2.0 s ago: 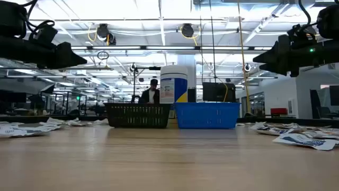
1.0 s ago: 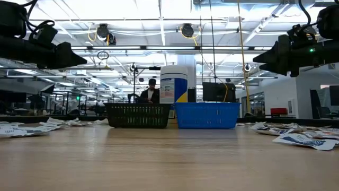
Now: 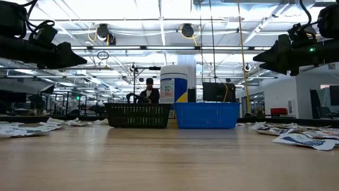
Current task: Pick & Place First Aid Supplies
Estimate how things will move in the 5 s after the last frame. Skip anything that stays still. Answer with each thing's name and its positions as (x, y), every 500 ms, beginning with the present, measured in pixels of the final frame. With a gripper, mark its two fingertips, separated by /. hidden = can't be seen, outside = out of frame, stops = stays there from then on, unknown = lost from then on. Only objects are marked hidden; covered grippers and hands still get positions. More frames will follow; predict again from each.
robot's right gripper: (254, 66)/(261, 72) (254, 67)/(261, 72) (254, 67)/(261, 72) (254, 53)/(261, 60) (258, 62)/(267, 67) (269, 57)/(283, 60) (261, 55)/(276, 58) (255, 70)/(266, 71) (246, 84)/(259, 84) (246, 92)/(261, 91) (250, 112)/(266, 111)

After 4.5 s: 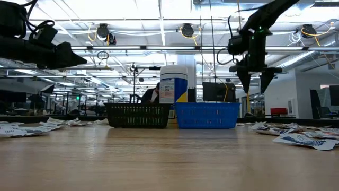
small white first aid packet: (261, 124) (261, 124) (261, 124) (260, 120) (258, 104) (261, 90) (258, 82) (254, 76) (247, 72) (226, 80) (209, 95)
robot's right gripper: (246, 92)/(261, 91) (250, 112)/(266, 111) (255, 123)/(268, 121) (260, 123)/(262, 123) (256, 108)/(256, 108) (265, 84)/(265, 84) (256, 82)/(256, 82) (253, 76)/(253, 76) (249, 74)/(249, 74) (221, 75)/(221, 75) (205, 93)/(205, 93)

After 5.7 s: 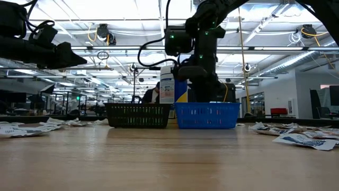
small white first aid packet: (238, 125) (238, 125) (238, 125) (238, 125) (238, 125) (238, 125) (237, 124) (239, 119) (243, 106) (238, 97) (235, 93)
robot's right gripper: (203, 113)/(204, 113) (205, 101)/(210, 102) (216, 94)/(221, 94) (225, 96)/(230, 96) (233, 104)/(239, 104) (236, 122)/(243, 121) (237, 124)/(239, 124) (239, 120)/(239, 120) (249, 100)/(249, 100) (238, 97)/(238, 97) (233, 93)/(233, 93)

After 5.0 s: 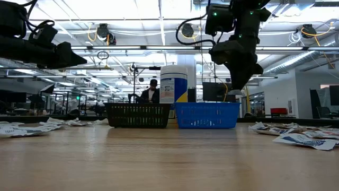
small white first aid packet: (235, 93) (213, 89) hidden hidden hidden hidden hidden hidden hidden hidden hidden
robot's right gripper: (233, 93)/(233, 93) (210, 92)/(210, 92) (208, 112)/(208, 112) (205, 110)/(210, 111) (213, 96)/(221, 97) (228, 93)/(238, 94) (264, 95)/(275, 94) (292, 99)/(304, 98) (302, 111)/(313, 108) (302, 125)/(313, 122) (306, 126)/(306, 126)

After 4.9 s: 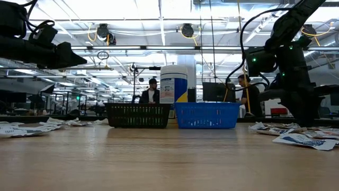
small white first aid packet: (317, 128) (317, 128) (317, 128) (317, 128) (319, 127) (315, 123) (289, 108) (256, 96) (215, 92) (201, 100) hidden
robot's right gripper: (305, 126)/(307, 125) (306, 125)/(307, 125) (307, 117)/(315, 115) (313, 117)/(314, 116) (318, 128)/(319, 126) (320, 126)/(320, 126) (301, 105)/(301, 105) (256, 93)/(256, 93) (219, 92)/(219, 92) (206, 102)/(206, 102) (207, 111)/(209, 111)

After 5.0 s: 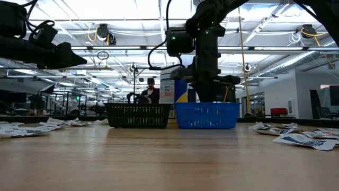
square white first aid packet: (282, 127) (282, 127) (282, 127) (282, 127) (282, 127) (282, 127) (282, 127) (282, 126) (280, 118) (278, 103) (269, 92)
robot's right gripper: (207, 111)/(208, 111) (201, 109)/(214, 109) (199, 95)/(210, 97) (219, 88)/(229, 90) (259, 94)/(269, 95) (273, 107)/(283, 107) (277, 124)/(287, 123) (282, 124)/(283, 124) (275, 113)/(275, 113) (277, 95)/(277, 95) (257, 86)/(257, 86)

